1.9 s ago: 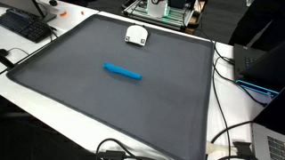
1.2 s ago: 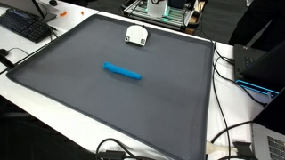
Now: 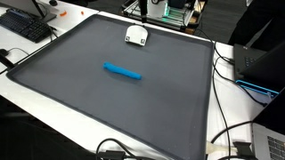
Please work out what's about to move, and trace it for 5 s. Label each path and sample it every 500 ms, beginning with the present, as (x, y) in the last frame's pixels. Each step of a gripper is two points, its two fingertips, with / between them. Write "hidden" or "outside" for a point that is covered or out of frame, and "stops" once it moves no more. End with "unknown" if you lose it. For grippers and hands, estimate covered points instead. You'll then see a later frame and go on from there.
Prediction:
white dough scraper: (136, 35) (136, 35) (136, 35) (136, 35) (136, 35) (136, 35) (135, 35) (134, 36) (134, 34) (137, 27) (138, 27)
gripper: (142, 16)/(144, 23) (140, 24)/(135, 32) (140, 27)/(135, 35) (142, 28)/(137, 37) (139, 30)/(135, 38) (137, 32)/(132, 39) (135, 36)/(132, 40) (133, 38)/(133, 39) (133, 37)/(133, 37) (134, 30)/(134, 30) (143, 28)/(143, 29)

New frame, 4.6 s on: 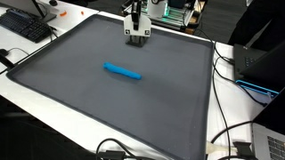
white dough scraper: (137, 25) (139, 28) (140, 30) (141, 35) (140, 47) (138, 59) (136, 69) (130, 73) (131, 74) (131, 76) (131, 77)
gripper: (136, 29)/(136, 30) (143, 29)/(143, 29) (141, 35)/(142, 35) (141, 35)/(142, 36) (143, 39)/(143, 39) (144, 58)/(144, 59) (134, 70)/(135, 70) (131, 72)/(132, 72) (132, 72)/(133, 73) (133, 74)/(134, 75) (133, 76)/(133, 76)

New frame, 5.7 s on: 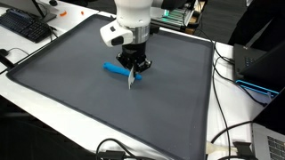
white dough scraper: (131, 77) (131, 75) (131, 73) (131, 72) (129, 72) (127, 72) (125, 72) (127, 73) (130, 73) (132, 73) (128, 68)
rounded blue dough piece: (139, 77) (142, 77) (144, 77) (147, 77) stops
blue dough piece: (132, 75) (132, 75) (132, 75) (132, 75) (132, 75) (132, 75) (132, 75) (134, 75) (136, 75) stops
gripper: (133, 76)/(134, 76) (137, 76)/(138, 76) (141, 75)/(142, 75) (132, 71)/(133, 71) (127, 70)/(128, 70) (126, 71)/(127, 71) (127, 71)/(128, 71) (128, 71)/(129, 72) (132, 72)/(132, 72) (134, 71)/(134, 71) (130, 67)/(131, 67)

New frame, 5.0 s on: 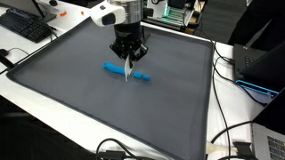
white dough scraper: (128, 68) (125, 67) (122, 67) (120, 67) (120, 68) (120, 69) (121, 70) (122, 70) (124, 68) (121, 65) (114, 63)
gripper: (130, 67)/(131, 67) (122, 65)/(123, 65) (120, 64)/(120, 64) (121, 66)/(122, 66) (122, 67)/(123, 67) (122, 68)/(123, 68) (124, 69)/(125, 69) (124, 68)/(125, 69) (127, 67)/(128, 67) (122, 64)/(123, 65) (115, 62)/(116, 62)

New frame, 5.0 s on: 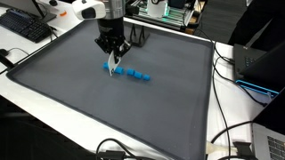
white dough scraper: (114, 63) (111, 64) (110, 65) (110, 67) (110, 69) (111, 69) (113, 69) (114, 66) (114, 49) (122, 32) (129, 28)
gripper: (115, 62)/(116, 62) (112, 62)/(113, 63) (112, 65)/(113, 65) (112, 67)/(113, 67) (112, 68)/(113, 68) (113, 68)/(114, 68) (117, 68)/(117, 69) (116, 67)/(117, 67) (114, 51)/(114, 52) (121, 35)/(121, 36) (132, 29)/(132, 29)

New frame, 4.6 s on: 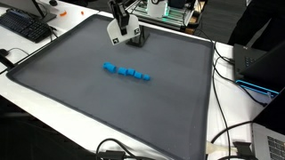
white dough scraper: (123, 29) (130, 28) (136, 27) (138, 28) (136, 30) (135, 31) (134, 33) stops
gripper: (123, 33)/(124, 34) (133, 28)/(133, 29) (137, 29)/(137, 29) (137, 32)/(137, 32) (135, 34)/(135, 34) (134, 34)/(134, 35) (133, 36)/(133, 37) stops

